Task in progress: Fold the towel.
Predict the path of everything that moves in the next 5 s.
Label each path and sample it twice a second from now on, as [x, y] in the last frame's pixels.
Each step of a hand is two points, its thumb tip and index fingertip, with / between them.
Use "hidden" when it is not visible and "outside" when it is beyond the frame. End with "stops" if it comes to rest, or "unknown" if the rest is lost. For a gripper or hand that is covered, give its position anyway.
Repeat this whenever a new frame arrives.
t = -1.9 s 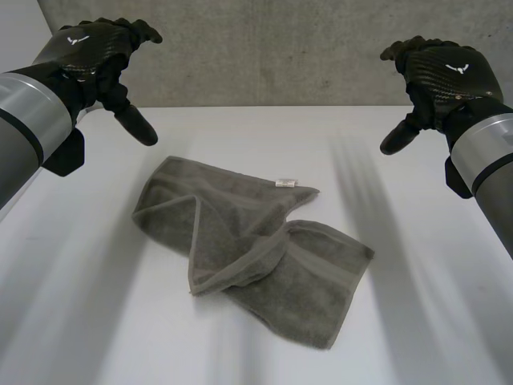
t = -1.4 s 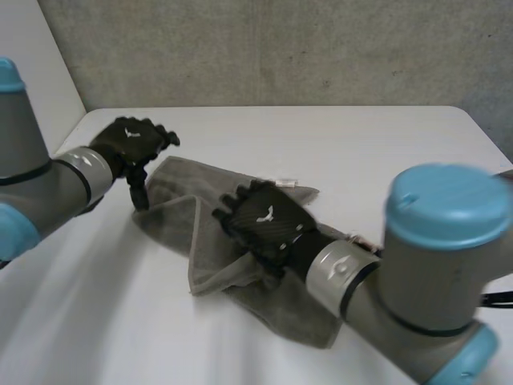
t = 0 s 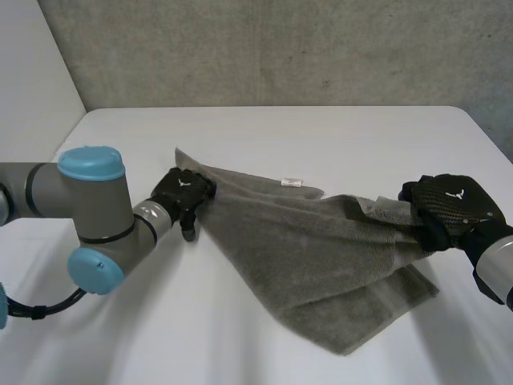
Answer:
grey towel: [317, 249] [322, 257] [321, 271] [313, 253] [301, 213] [289, 172] [282, 212] [282, 235] [278, 238] [268, 218] [263, 230]
left robot hand: [190, 238]/[212, 193] [189, 242]/[216, 200] [185, 265]/[216, 211] [176, 242]/[204, 186] [163, 184]/[185, 136] [151, 126]/[166, 86] [155, 215]/[180, 171] [150, 271]/[179, 216] [139, 302]/[177, 247] [127, 236]/[157, 194] [124, 266]/[151, 229]
right robot hand: [425, 243]/[403, 199] [430, 238]/[406, 192] [423, 226]/[397, 167] [415, 195]/[391, 137] [407, 154]/[388, 106] [398, 113]/[386, 75] [398, 226]/[365, 179] [397, 233]/[365, 185] [383, 237]/[355, 200] [375, 189]/[355, 173] [385, 238]/[355, 222]

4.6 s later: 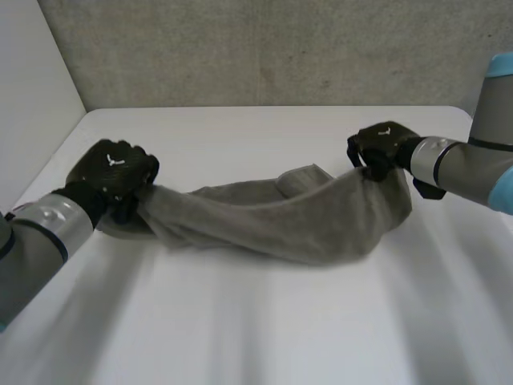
grey towel: [266, 213] [262, 197] [258, 90] [262, 192] [256, 201] [250, 205] [263, 186] [282, 161] [295, 168] [288, 132] [273, 89]
left robot hand: [125, 218]/[151, 179] [121, 217]/[144, 183] [119, 64]/[132, 42] [157, 241]/[180, 201] [155, 238]/[176, 181] [151, 271]/[168, 223] [133, 235]/[148, 193] [113, 178]/[126, 141] [119, 144]/[134, 111] [137, 98]/[150, 71] [135, 109]/[146, 84]
right robot hand: [374, 176]/[356, 164] [398, 191]/[372, 178] [434, 49]/[422, 40] [374, 238]/[350, 206] [380, 263]/[354, 229] [383, 271]/[357, 239] [418, 214]/[396, 184] [461, 141]/[445, 114] [465, 114]/[448, 90] [432, 108]/[414, 83] [414, 134]/[398, 103]

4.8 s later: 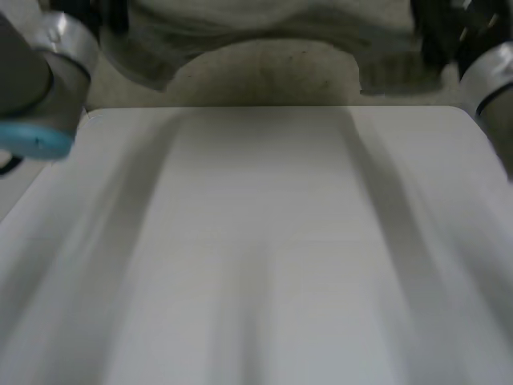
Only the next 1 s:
grey towel: [273, 28] [275, 180] [274, 178]
left robot hand: [119, 29]/[124, 8] [159, 229]/[178, 197] [144, 235]/[164, 202]
right robot hand: [432, 63]/[420, 30] [387, 241]/[365, 213] [403, 237]/[382, 207]

